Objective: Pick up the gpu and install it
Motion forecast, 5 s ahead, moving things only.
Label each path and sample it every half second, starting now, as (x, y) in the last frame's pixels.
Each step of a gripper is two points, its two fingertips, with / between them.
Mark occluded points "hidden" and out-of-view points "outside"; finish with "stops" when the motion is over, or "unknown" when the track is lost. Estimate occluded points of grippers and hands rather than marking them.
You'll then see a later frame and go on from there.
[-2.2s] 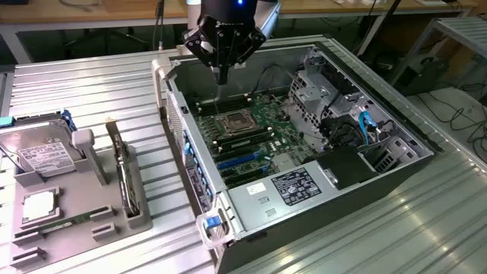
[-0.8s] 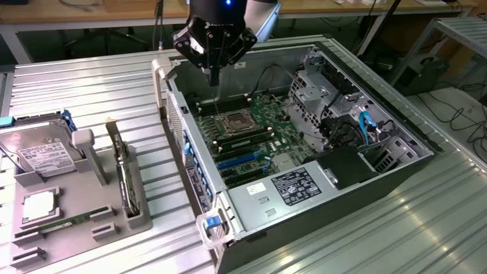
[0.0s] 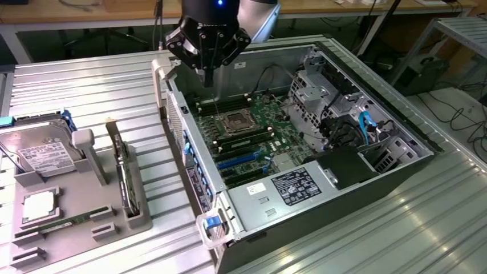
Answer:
gripper: (207, 84)/(207, 84) (204, 84)/(204, 84) (201, 85)/(200, 85) (196, 86)/(195, 86) (192, 87)/(192, 87) (188, 88)/(188, 88) (185, 88)/(185, 88) (182, 89)/(181, 89) (178, 90)/(178, 90) (174, 91)/(174, 91) (168, 93)/(168, 93)

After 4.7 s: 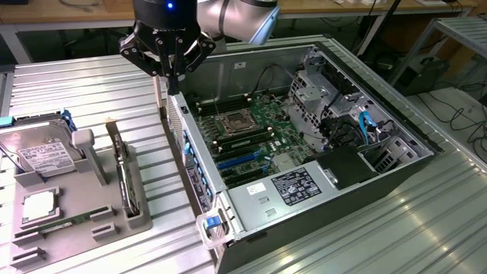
gripper: (173, 91)/(172, 92) (165, 93)/(165, 93) (160, 94)/(160, 94) (154, 96)/(154, 96) (148, 97)/(147, 97) (140, 99)/(140, 99) (131, 101)/(131, 101) (120, 104)/(120, 104) (111, 107)/(110, 107) (102, 110)/(101, 110) (96, 112)/(95, 112)

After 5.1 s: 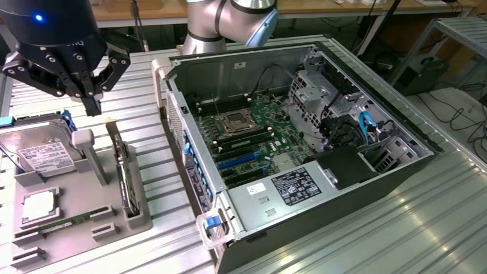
gripper: (95, 112)/(95, 112) (95, 112)/(95, 112) (95, 112)/(95, 112) (95, 112)/(94, 112) (102, 111)/(87, 113) (111, 108)/(77, 113) (116, 109)/(72, 116) (117, 113)/(74, 121) (118, 118)/(76, 125) (119, 120)/(77, 128) (120, 124)/(79, 132)

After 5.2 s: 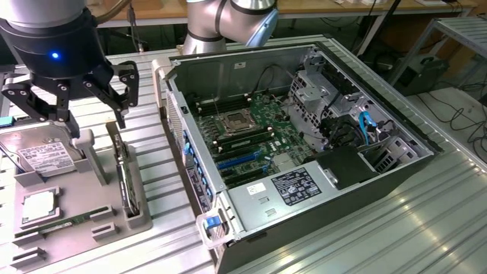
gripper: (120, 125)/(79, 133) (122, 130)/(80, 138) (123, 135)/(81, 143) (124, 138)/(83, 147) (125, 141)/(83, 151) (126, 145)/(84, 154) (126, 149)/(86, 158) (127, 152)/(87, 162) (128, 154)/(87, 164) stops

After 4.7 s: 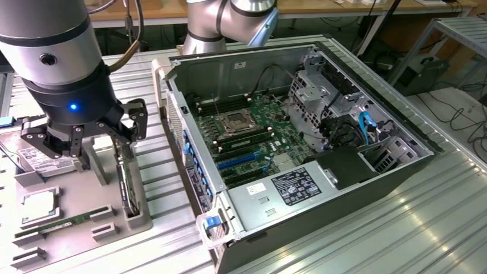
gripper: (129, 155)/(90, 165) (129, 157)/(92, 166) (130, 160)/(93, 170) (132, 164)/(96, 174) (133, 167)/(97, 177) (133, 170)/(98, 179) (134, 171)/(99, 180) (135, 173)/(101, 182) (137, 174)/(103, 183) stops

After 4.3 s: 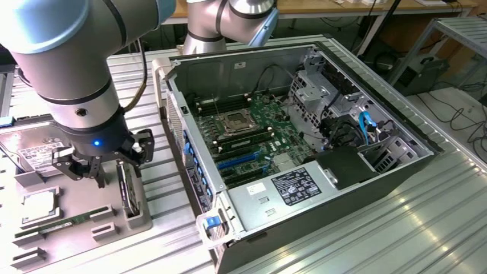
gripper: (137, 174)/(104, 184) (138, 176)/(105, 185) (138, 177)/(106, 186) (139, 179)/(107, 188) (140, 181)/(109, 190) (139, 182)/(112, 190) (135, 185)/(117, 190) (133, 186)/(123, 189) stops

